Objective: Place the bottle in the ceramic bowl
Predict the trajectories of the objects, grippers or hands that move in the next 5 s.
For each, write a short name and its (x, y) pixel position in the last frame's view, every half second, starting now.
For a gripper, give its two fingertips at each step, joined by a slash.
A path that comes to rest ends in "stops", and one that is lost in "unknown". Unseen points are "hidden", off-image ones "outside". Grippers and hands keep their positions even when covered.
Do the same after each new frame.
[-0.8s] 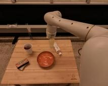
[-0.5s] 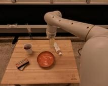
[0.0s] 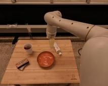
robot's right gripper: (51, 48)/(47, 39) (51, 48)/(47, 39) (51, 48)/(47, 39) (51, 48)/(47, 39) (54, 49)/(46, 40) (55, 49)/(46, 42) (57, 49)/(47, 44) (59, 49)/(49, 45) (60, 49)/(50, 46) (60, 49)/(50, 47) (60, 49)/(51, 48)

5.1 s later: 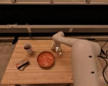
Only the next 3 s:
clear plastic bottle with white cap: (57, 49) (57, 49) (57, 48) (55, 48) (50, 50) (46, 53) (43, 55)
robot's right gripper: (60, 49)/(51, 48) (58, 49)/(54, 48) (56, 47)/(55, 47) (55, 47)/(54, 47) (50, 50)/(50, 50) (46, 53)/(45, 53) (46, 59)/(41, 56)

